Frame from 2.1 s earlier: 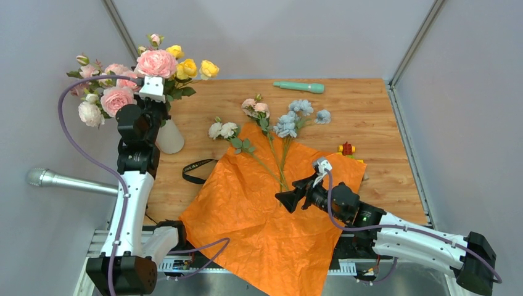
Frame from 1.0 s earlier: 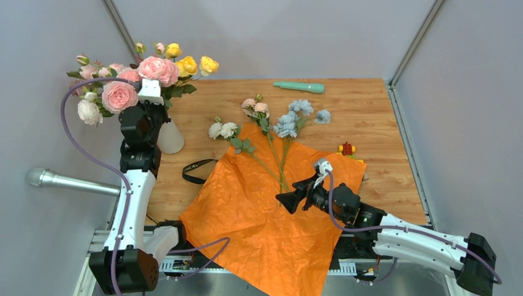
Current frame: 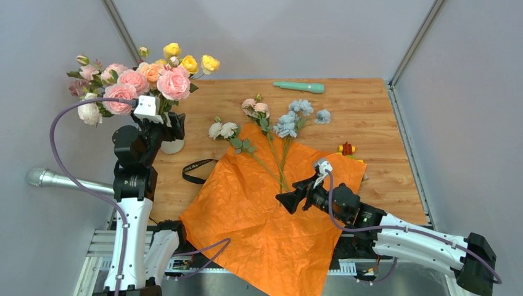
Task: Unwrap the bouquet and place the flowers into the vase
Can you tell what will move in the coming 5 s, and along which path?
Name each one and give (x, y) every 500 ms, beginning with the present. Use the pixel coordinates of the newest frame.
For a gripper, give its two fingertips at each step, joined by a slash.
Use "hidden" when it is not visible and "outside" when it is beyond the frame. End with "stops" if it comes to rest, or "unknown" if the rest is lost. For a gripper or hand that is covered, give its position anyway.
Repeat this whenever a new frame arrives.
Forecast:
white rose stem: (244, 150) (244, 150) (244, 150) (244, 150) (244, 150) (244, 150) (243, 150) (248, 143) (254, 132) stops
robot's left gripper: (160, 111)/(183, 114) (177, 133)/(198, 136) (202, 153)/(220, 158) (201, 152)/(220, 157) (201, 154)/(220, 159) (201, 154)/(220, 159) (201, 154)/(220, 159) (219, 156)/(234, 161) (252, 152)/(262, 157) (258, 140)/(264, 142) (260, 138)/(261, 138)
robot's right gripper: (276, 196)/(292, 184) (277, 193)/(293, 183) (271, 185)/(284, 178) (267, 177)/(275, 171) (270, 178)/(275, 175) (272, 177)/(273, 177) (268, 177)/(269, 177) (277, 181)/(278, 180) (282, 179)/(283, 178) (282, 183)/(283, 182) (280, 186)/(280, 185)

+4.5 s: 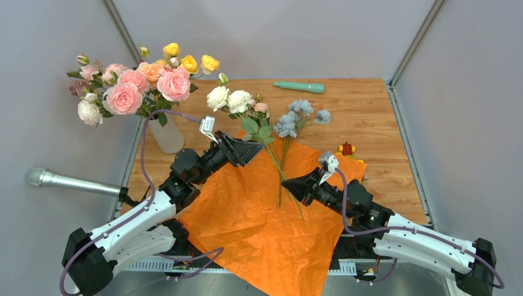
pink rose stem: (170, 95) (170, 95) (170, 95) (170, 95) (170, 95) (169, 92) (168, 85) stops
white rose stem: (253, 128) (252, 128) (251, 127) (236, 118) (210, 110) (181, 88) (154, 66) (147, 59) (148, 62) (150, 71) (152, 80)
robot's left gripper: (258, 141)/(264, 144) (260, 138)/(261, 138) (261, 138)/(261, 138) (263, 135)/(263, 135) (220, 126)/(220, 126) (183, 97)/(183, 97) (163, 72)/(163, 72) (152, 62)/(152, 62) (155, 66)/(155, 66) (153, 72)/(153, 72) (156, 87)/(156, 87)
robot's right gripper: (282, 182)/(283, 181) (280, 186)/(280, 185) (279, 187)/(280, 185) (277, 191)/(291, 176) (286, 191)/(301, 176) (291, 191)/(306, 177) stops

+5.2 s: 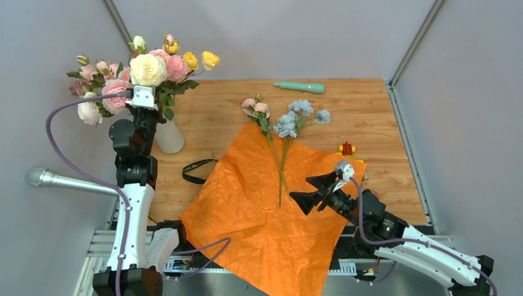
white rose stem: (152, 83) (152, 85) (151, 87) (152, 88) (154, 93) (155, 97) stops
robot's left gripper: (156, 90)/(156, 90) (154, 95)/(154, 95) (155, 95)/(155, 95) (154, 96)/(157, 96) (146, 100)/(166, 101) (149, 110)/(175, 111) (160, 132)/(184, 130) (196, 146)/(216, 151) (204, 149)/(223, 155) stops
robot's right gripper: (291, 193)/(306, 179) (291, 193)/(305, 179) (290, 194)/(305, 180) (290, 194)/(305, 179) (290, 193)/(304, 179) (290, 195)/(305, 180) (288, 195)/(303, 181) (281, 188)/(298, 182) (279, 181)/(289, 178) (279, 177)/(282, 176) (279, 177)/(282, 176)

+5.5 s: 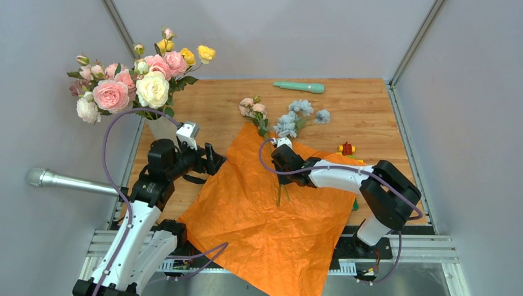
peach rose stem: (264, 134) (253, 141) (243, 148) (233, 156) (232, 158) (232, 159) (232, 159) (232, 159) (232, 159) (237, 153) (243, 147)
robot's left gripper: (208, 151)/(226, 157) (216, 154)/(232, 156) (228, 157)/(238, 152) (233, 160)/(241, 154) (236, 167)/(243, 160) (239, 164)/(241, 163) (234, 164)/(239, 160) (217, 167)/(231, 162) (215, 172)/(229, 167) (215, 166)/(229, 163) (231, 150)/(240, 149)
robot's right gripper: (280, 176)/(281, 176) (276, 175)/(277, 175) (272, 182)/(272, 182) (268, 181)/(268, 181) (267, 184)/(267, 184) (266, 185)/(267, 185) (257, 187)/(261, 183) (248, 181)/(257, 173) (249, 173)/(250, 173) (256, 169)/(257, 168) (263, 176)/(263, 175)

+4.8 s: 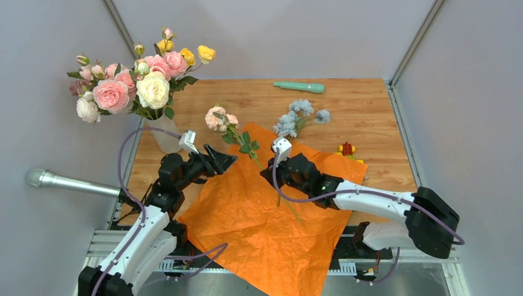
white rose stem: (155, 98) (155, 98) (155, 98) (155, 98) (155, 98) (155, 98) (155, 98) (155, 98) (156, 98) (162, 101) (167, 102)
peach rose stem: (243, 146) (244, 148) (244, 149) (235, 139) (215, 124) (178, 119) (155, 105) (133, 91) (123, 81) (146, 84) (140, 84)
robot's left gripper: (224, 158)/(236, 156) (239, 147)/(246, 147) (246, 148)/(246, 148) (241, 143)/(241, 143) (220, 131)/(220, 131) (182, 124)/(182, 124) (152, 117)/(152, 117) (136, 95)/(136, 95) (126, 82)/(126, 82) (147, 89)/(147, 89) (136, 83)/(136, 83)
robot's right gripper: (261, 172)/(262, 171) (262, 178)/(262, 177) (263, 180)/(264, 179) (268, 182)/(279, 171) (279, 179)/(297, 172) (293, 179)/(311, 174) (295, 180)/(313, 175) stops

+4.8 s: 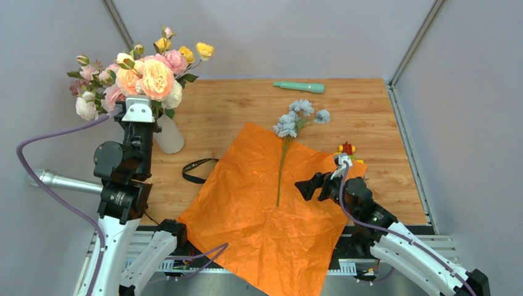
white rose stem: (164, 101) (170, 103) (181, 98) stops
peach rose stem: (148, 85) (129, 83) (147, 91) (148, 92) (150, 93) (152, 96) (152, 97) (156, 104) stops
robot's left gripper: (146, 90)/(146, 90) (131, 80)/(131, 80) (146, 95)/(146, 95) (145, 96)/(145, 96) (148, 98)/(148, 98) (151, 102)/(151, 102) (150, 103)/(150, 103) (147, 108)/(156, 108) (142, 114)/(167, 113) (148, 123)/(176, 123) (174, 137)/(199, 142)

